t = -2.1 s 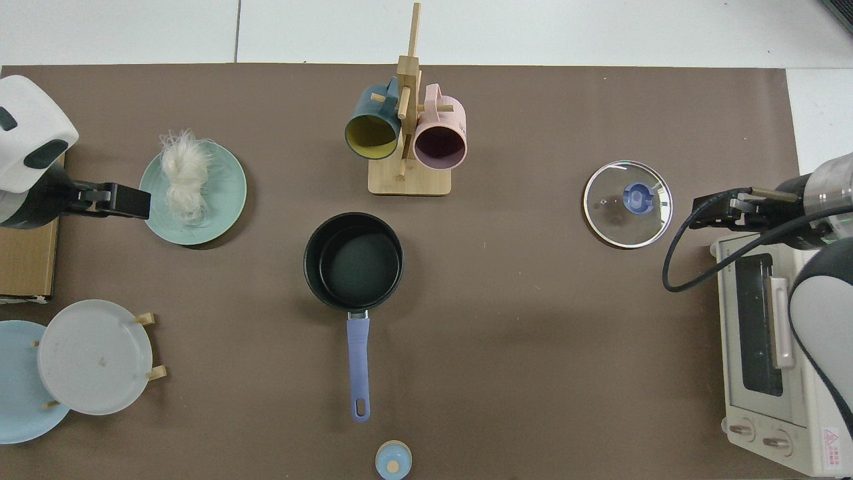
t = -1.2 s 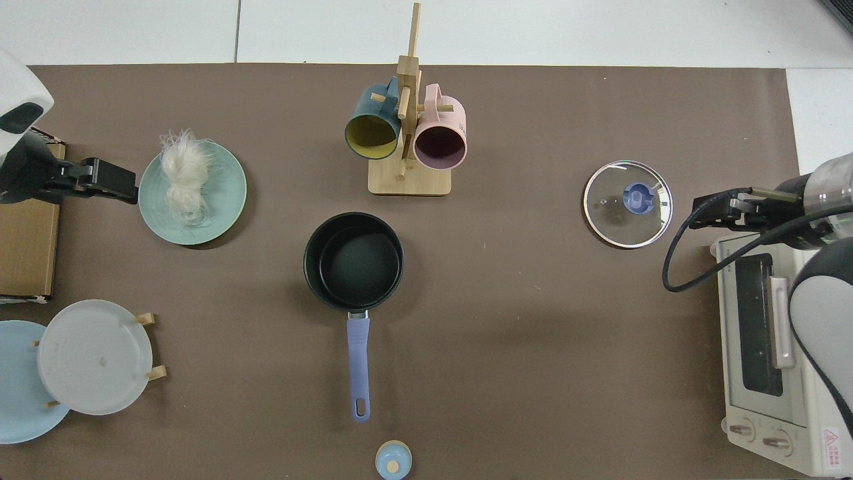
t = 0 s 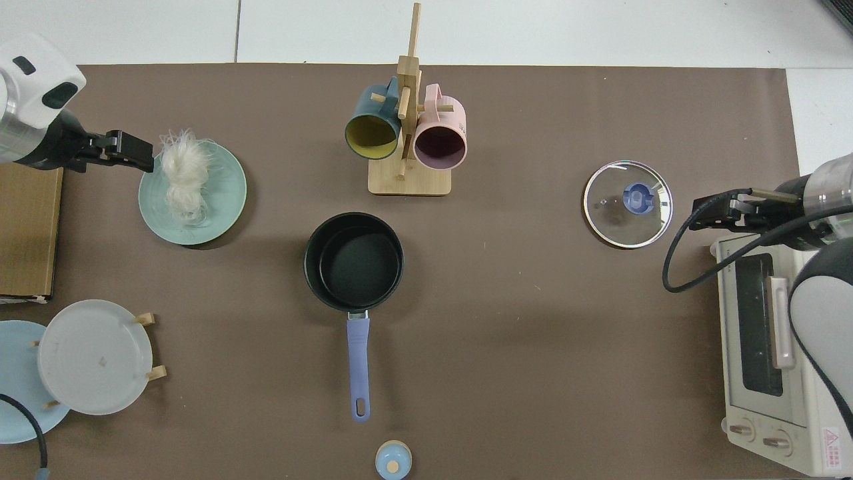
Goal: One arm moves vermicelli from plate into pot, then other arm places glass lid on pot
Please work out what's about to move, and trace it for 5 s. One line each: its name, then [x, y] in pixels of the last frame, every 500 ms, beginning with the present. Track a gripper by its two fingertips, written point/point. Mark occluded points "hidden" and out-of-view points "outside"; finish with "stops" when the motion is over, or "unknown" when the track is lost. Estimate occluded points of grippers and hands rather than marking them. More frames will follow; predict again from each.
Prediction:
white vermicelli bundle: [185, 177] [185, 177] [185, 177] [183, 177] [174, 169] [174, 164] [228, 198] [331, 255] [362, 273] [360, 267] [359, 265]
robot's left gripper: [146, 165]/[82, 165] [174, 157]/[119, 157] [194, 171]/[145, 172] [211, 184]/[167, 186] [200, 184]/[182, 184] [178, 160]/[155, 159] [251, 212]/[227, 213] [352, 248]/[328, 254] [372, 260]/[352, 266] [377, 266]/[347, 275] [341, 227]/[282, 243]
robot's right gripper: [767, 238]/[700, 223] [763, 244]/[696, 229] [761, 237]/[693, 231] [743, 235]/[675, 233] [742, 233]/[674, 234] [742, 232]/[674, 234] [738, 224]/[672, 226] [712, 175]/[653, 176] [682, 159]/[631, 163] [660, 182]/[613, 185] [663, 189]/[617, 193]

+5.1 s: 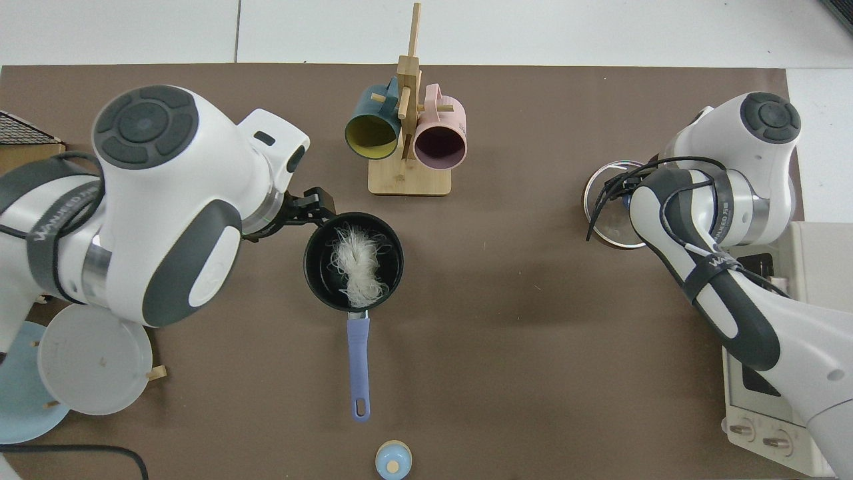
glass lid with blue knob: [626, 204] [626, 204] [631, 207] [632, 200] [542, 239] [443, 265] hidden hidden hidden hidden hidden
robot's left gripper: [323, 222]/[263, 237] [229, 207]/[165, 216] [128, 211]/[60, 212] [110, 219]/[39, 220] [124, 219]/[53, 219] stops
robot's right gripper: [663, 190]/[617, 194] [662, 194]/[618, 198] [656, 196]/[626, 198] [663, 187]/[630, 191] [565, 234]/[527, 235] [444, 259]/[407, 256] [398, 244]/[364, 241] [370, 253]/[336, 253] [369, 251]/[335, 250] [373, 252]/[340, 251] [380, 245]/[326, 243]

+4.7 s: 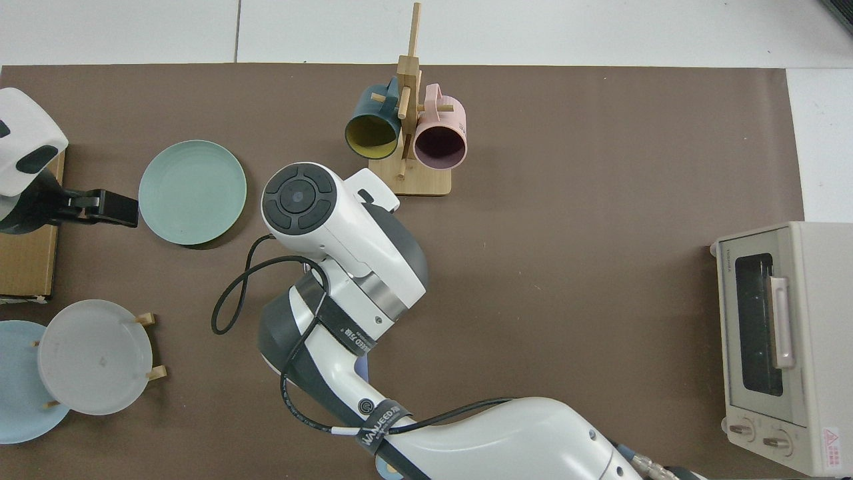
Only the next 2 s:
robot's right gripper: [374, 251]/[340, 250] [383, 240]/[327, 237] [537, 189]/[472, 185] [687, 188]/[625, 185] [730, 203]/[670, 201]

